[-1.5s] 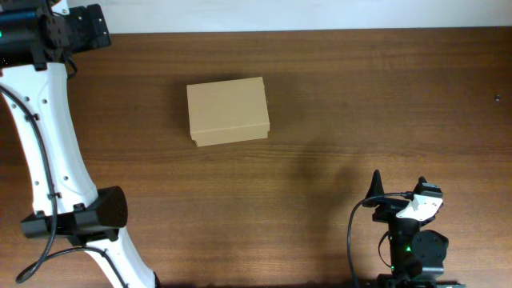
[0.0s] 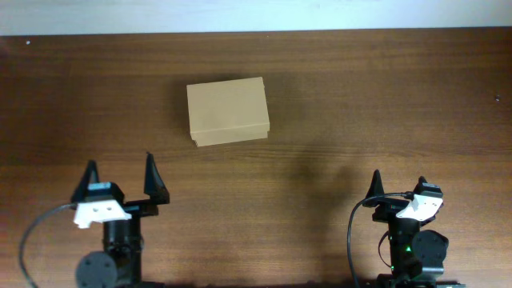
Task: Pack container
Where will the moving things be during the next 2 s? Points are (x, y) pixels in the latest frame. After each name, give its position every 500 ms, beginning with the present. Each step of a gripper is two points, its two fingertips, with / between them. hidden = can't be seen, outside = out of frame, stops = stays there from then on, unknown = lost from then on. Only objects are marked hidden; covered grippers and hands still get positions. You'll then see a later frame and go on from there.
robot's left gripper: (96, 161)/(148, 154) (109, 177)/(154, 167) (109, 185)/(152, 173) stops

